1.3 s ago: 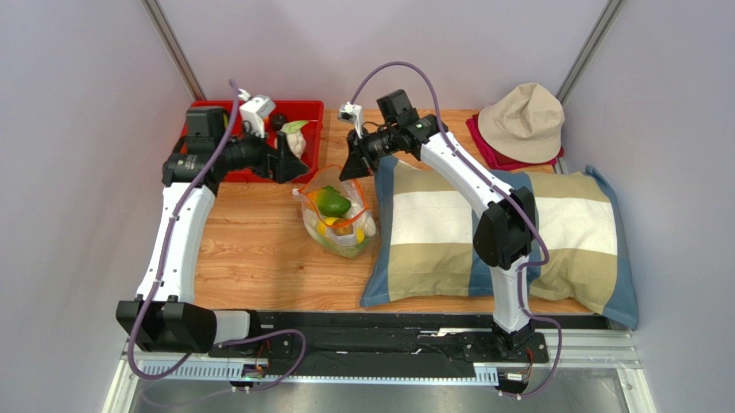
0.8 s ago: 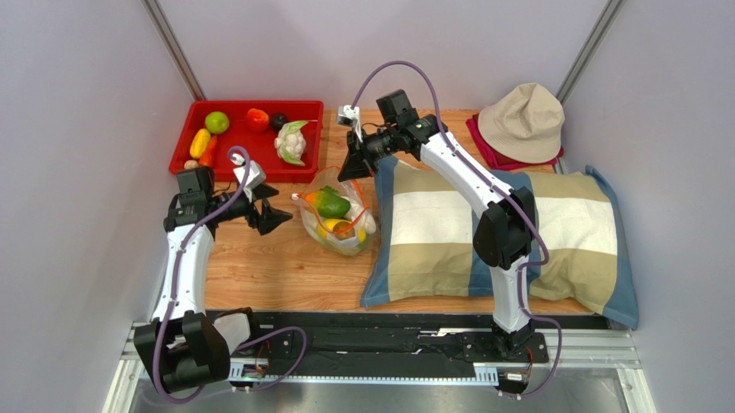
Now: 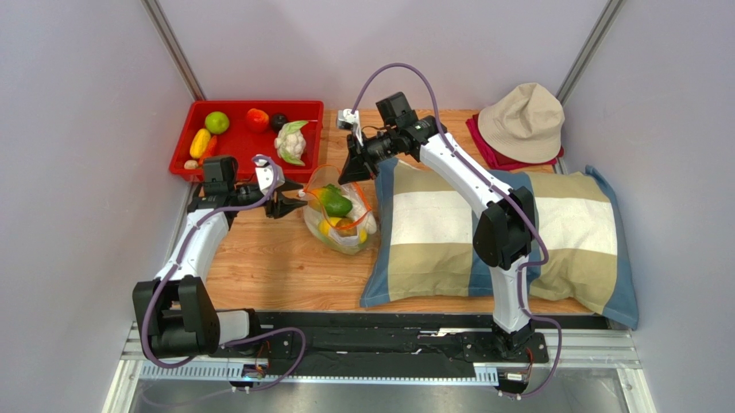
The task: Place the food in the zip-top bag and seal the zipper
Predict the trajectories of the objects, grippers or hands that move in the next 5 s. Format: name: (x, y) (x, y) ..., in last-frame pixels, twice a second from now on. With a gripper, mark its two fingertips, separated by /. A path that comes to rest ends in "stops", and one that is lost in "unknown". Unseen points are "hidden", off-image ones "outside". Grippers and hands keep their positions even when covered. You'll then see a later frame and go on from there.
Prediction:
clear zip-top bag of food: (340, 213) (340, 213) (336, 214) (326, 219) (326, 221) (324, 222) (322, 223) (318, 223) stops
robot's left gripper: (303, 188)/(308, 203) (306, 196)/(309, 208) (304, 197)/(304, 197) (303, 196)/(303, 196) (301, 197)/(301, 197) (301, 198)/(301, 198) (299, 199)/(299, 199) (289, 197)/(289, 197) (286, 198)/(286, 198) (290, 187)/(297, 207) (284, 171)/(291, 194)
robot's right gripper: (339, 182)/(339, 182) (339, 183)/(339, 183) (340, 182)/(342, 167) (311, 182)/(310, 163) (295, 185)/(295, 173) (291, 191)/(290, 180) (288, 191)/(288, 189) (296, 190)/(296, 189) (306, 192)/(306, 191) stops

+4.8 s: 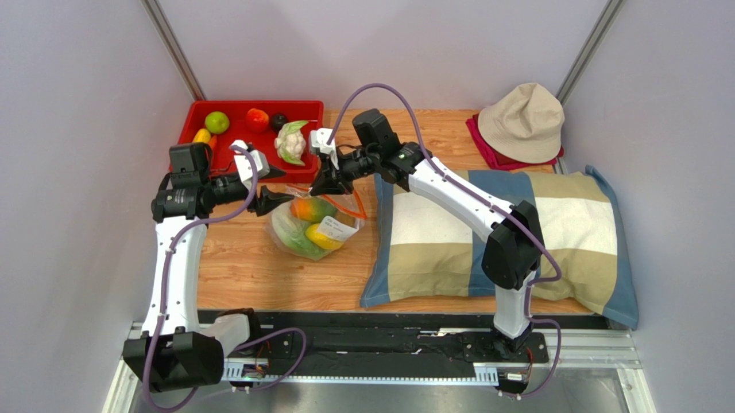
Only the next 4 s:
robot's left gripper: (286, 174)/(294, 196) (294, 184)/(297, 200) (296, 197)/(296, 197) (280, 191)/(280, 191) (274, 187)/(274, 187) (273, 187)/(273, 187) (270, 199)/(270, 199) (260, 191)/(265, 195) (238, 147)/(262, 157)
robot's right gripper: (310, 193)/(310, 192) (306, 199)/(305, 198) (308, 199)/(308, 199) (328, 200)/(328, 199) (360, 204)/(360, 203) (371, 204)/(371, 203) (375, 212)/(374, 211) (354, 194)/(354, 193) (348, 173)/(359, 158)

